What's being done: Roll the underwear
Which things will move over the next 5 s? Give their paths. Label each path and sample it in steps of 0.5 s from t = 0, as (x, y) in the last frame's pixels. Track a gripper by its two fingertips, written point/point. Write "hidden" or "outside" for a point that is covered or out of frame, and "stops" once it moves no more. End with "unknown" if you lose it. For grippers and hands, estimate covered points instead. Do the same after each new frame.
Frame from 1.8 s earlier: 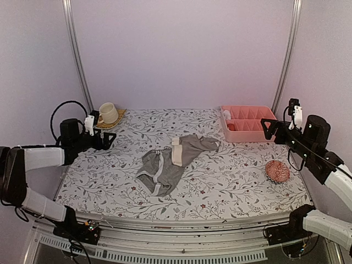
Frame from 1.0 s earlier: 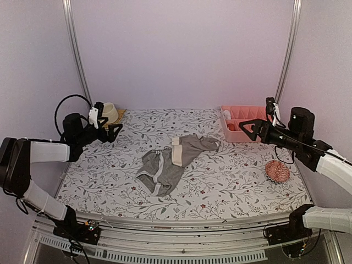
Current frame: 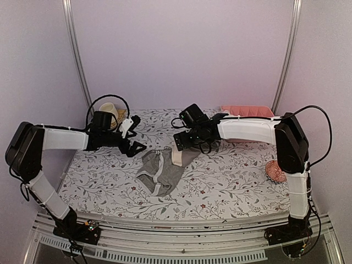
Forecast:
gray underwear with lettered waistband: (166, 171) (166, 171) (166, 171) (166, 171) (166, 171) (166, 171) (163, 168) (158, 164) stops
taupe underwear with cream waistband: (193, 148) (193, 149) (199, 155) (217, 173) (229, 183) stops
robot's left gripper: (136, 135)/(146, 148) (139, 140)/(149, 155) (135, 142)/(146, 157) (134, 141)/(145, 156) (136, 140)/(147, 155) (137, 145)/(147, 160) (137, 137)/(147, 154) (134, 125)/(143, 141) (130, 114)/(141, 129) (126, 145)/(134, 151) (131, 152)/(133, 153)
robot's right gripper: (178, 143)/(197, 137) (192, 145)/(210, 139) (200, 154)/(217, 145) (225, 178)/(243, 166) (213, 159)/(234, 149) (167, 151)/(185, 140) (180, 167)/(197, 156) (181, 190)/(196, 174) (165, 158)/(182, 145) (162, 128)/(179, 121) (162, 135)/(178, 127)

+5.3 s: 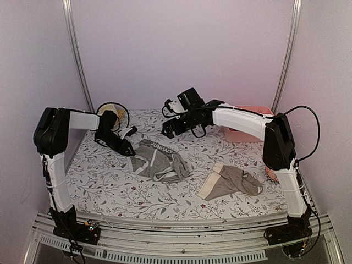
robot's left gripper: (130, 153)/(134, 155) (128, 153)/(132, 155) (124, 154)/(124, 154) (140, 138)/(140, 139) (135, 177)/(135, 177) (136, 179)/(136, 179) (135, 178)/(134, 178) (134, 178)/(134, 178) stops
robot's right gripper: (163, 133)/(179, 125) (163, 131)/(179, 123) (154, 125)/(168, 117) (159, 135)/(172, 128) (168, 141)/(173, 128) (164, 165)/(161, 145) (161, 164)/(156, 149) (157, 162)/(157, 161) (166, 172)/(161, 156) (162, 172)/(158, 156) (160, 167)/(157, 153)

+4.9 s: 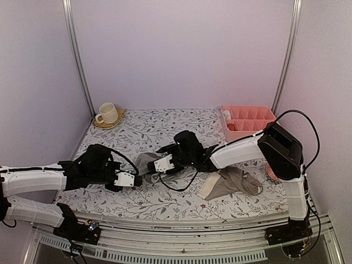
gray underwear with lettered waistband: (158, 168) (158, 168) (158, 168) (158, 168) (161, 165) (163, 161) (166, 158) (170, 158) (172, 159) stops
robot's left gripper: (132, 176)/(132, 177) (132, 177)/(132, 177) (132, 177)/(132, 177) (131, 176)/(131, 177) (128, 162)/(128, 167) (130, 152)/(133, 177) (143, 154)/(148, 177) (161, 132)/(170, 147) (166, 149)/(172, 160) (166, 151)/(169, 157) (164, 153)/(167, 159)
robot's right gripper: (160, 167)/(157, 152) (161, 170)/(157, 156) (160, 167)/(158, 160) (158, 162)/(158, 162) (160, 156)/(160, 155) (163, 140)/(163, 140) (172, 133)/(173, 133) (177, 132)/(177, 132) (181, 132)/(181, 132) stops

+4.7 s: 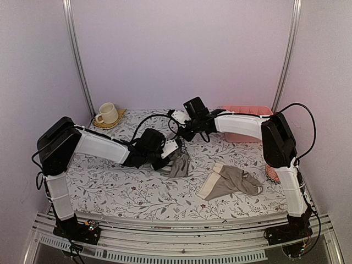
gray underwear with lettered waistband: (173, 160) (173, 160) (170, 155) (168, 150) (159, 141) (147, 143) (166, 155) (180, 156) (173, 146) (161, 133) (142, 138)
robot's left gripper: (164, 151)/(168, 159) (164, 154)/(166, 159) (163, 156)/(165, 160) (159, 141)/(159, 141) (149, 115)/(149, 115) (129, 99)/(130, 99) (121, 112)/(121, 112) (150, 123)/(150, 123) (152, 119)/(152, 119) (146, 112)/(146, 112) (123, 100)/(123, 100)
robot's right gripper: (182, 131)/(182, 131) (183, 131)/(183, 130) (183, 131)/(183, 130) (183, 131)/(183, 131) (185, 118)/(185, 117) (173, 130)/(174, 130) (177, 120)/(177, 119) (193, 127)/(194, 127) (191, 117)/(191, 117) (188, 121)/(188, 121) (173, 111)/(173, 111)

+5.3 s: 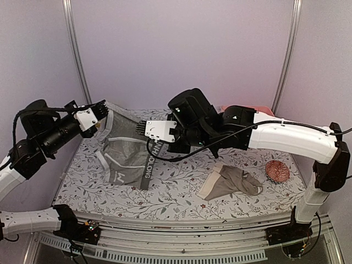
gray underwear with lettered waistband: (128, 149) (164, 160) (170, 156) (172, 159) (174, 162) (175, 165) (175, 167) stops
robot's left gripper: (106, 103)/(107, 103) (132, 122)/(132, 122) (144, 125)/(144, 125) (146, 121)/(146, 121) (150, 142)/(150, 142) (148, 161)/(148, 161) (152, 169)/(152, 169) (151, 169)/(147, 181) (159, 165)/(155, 183) (173, 177)/(171, 193) (174, 173)/(174, 186)
robot's right gripper: (164, 132)/(164, 132) (180, 132)/(180, 131) (186, 129)/(186, 128) (190, 129)/(191, 128) (196, 145)/(196, 144) (194, 158)/(194, 158) (199, 165)/(199, 165) (201, 167)/(201, 165) (203, 167)/(203, 164) stops

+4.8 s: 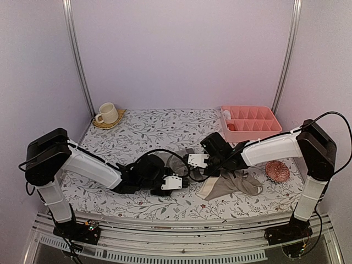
robot's left gripper: (174, 173)/(173, 187) (175, 178)/(175, 183) (171, 171)/(171, 172) (160, 160)/(160, 160) (158, 178)/(158, 178) (156, 180)/(155, 186) (151, 154)/(151, 178) (158, 144)/(161, 153) (160, 149)/(162, 156) (155, 153)/(159, 161) (154, 151)/(157, 160)
robot's right gripper: (204, 164)/(204, 163) (204, 165)/(204, 164) (204, 165)/(204, 164) (201, 168)/(201, 167) (200, 174)/(200, 172) (199, 184)/(200, 170) (192, 169)/(196, 155) (190, 158)/(191, 157) (185, 145)/(186, 145) (188, 149)/(194, 146) (185, 150)/(191, 148)

